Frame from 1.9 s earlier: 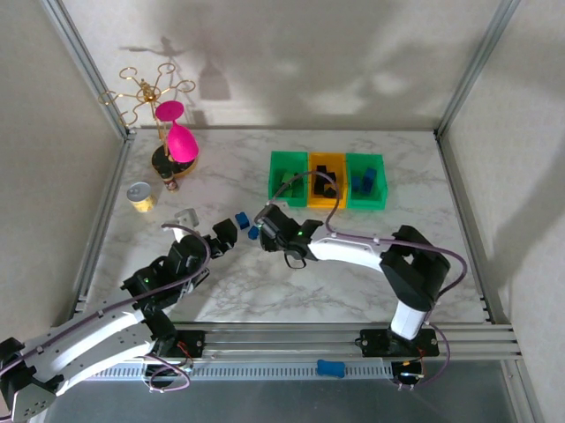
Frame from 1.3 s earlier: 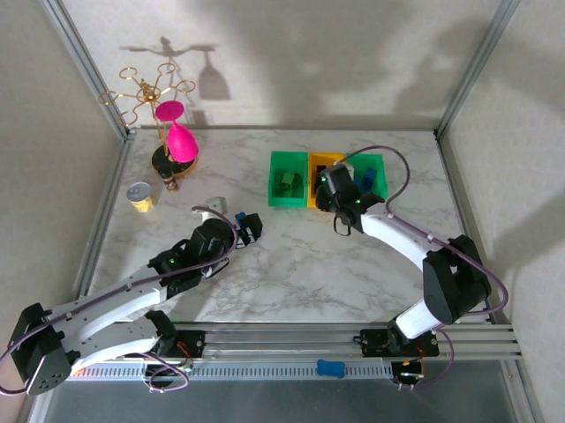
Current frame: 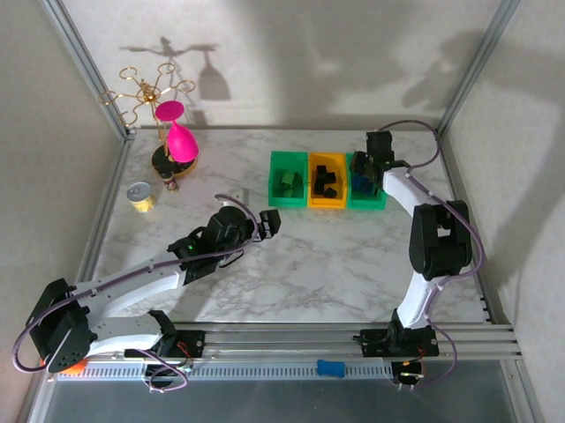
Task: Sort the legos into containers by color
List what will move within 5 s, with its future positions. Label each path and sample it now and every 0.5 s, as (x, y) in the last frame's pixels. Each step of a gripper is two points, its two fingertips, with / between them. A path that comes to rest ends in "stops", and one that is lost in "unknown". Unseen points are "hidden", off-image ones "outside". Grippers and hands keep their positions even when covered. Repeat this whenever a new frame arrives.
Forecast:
small blue lego brick: hidden hidden (253, 233) hidden hidden hidden hidden hidden hidden (365, 185) hidden
robot's left gripper: (245, 214)/(274, 212) (225, 216)/(254, 212) (206, 229)/(234, 220) (197, 231)/(224, 219) (196, 232)/(223, 220) (196, 232)/(223, 220) (203, 228)/(230, 218) (233, 214)/(261, 208) (246, 210)/(274, 206) stops
robot's right gripper: (357, 163)/(371, 167) (316, 190)/(334, 192) (272, 227)/(291, 223) (249, 231)/(266, 224) (244, 234)/(256, 227) (247, 232)/(256, 227) (266, 220)/(275, 217) (326, 185)/(337, 186) (351, 168)/(361, 170) (360, 165)/(370, 167) (358, 162)/(372, 165)

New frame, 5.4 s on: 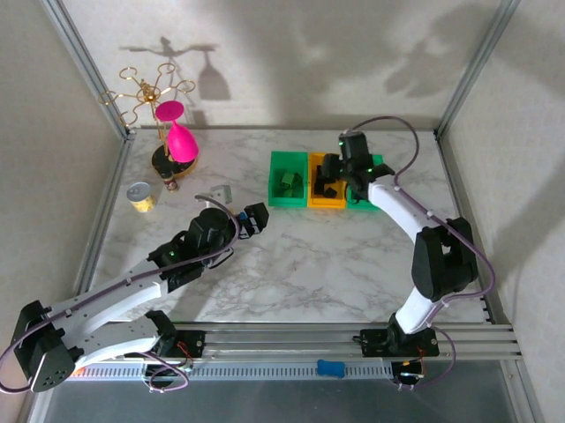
oblong blue lego brick: (242, 220) hidden hidden hidden hidden hidden hidden hidden hidden (357, 170) (357, 170)
robot's left gripper: (233, 210)/(262, 204) (206, 221)/(234, 211) (195, 225)/(223, 213) (195, 226)/(224, 214) (196, 226)/(224, 215) (208, 221)/(237, 211) (232, 212)/(261, 207) (235, 212)/(264, 207) (225, 206)/(255, 201) (158, 211)/(188, 195) (150, 211)/(181, 200)
robot's right gripper: (329, 164)/(345, 166) (257, 209)/(274, 205) (236, 220)/(252, 214) (237, 224)/(250, 218) (242, 223)/(251, 219) (285, 191)/(294, 190) (353, 177)/(363, 180) (361, 178)/(371, 181) (361, 164)/(381, 171) (397, 203)/(424, 217) (389, 206)/(419, 215)

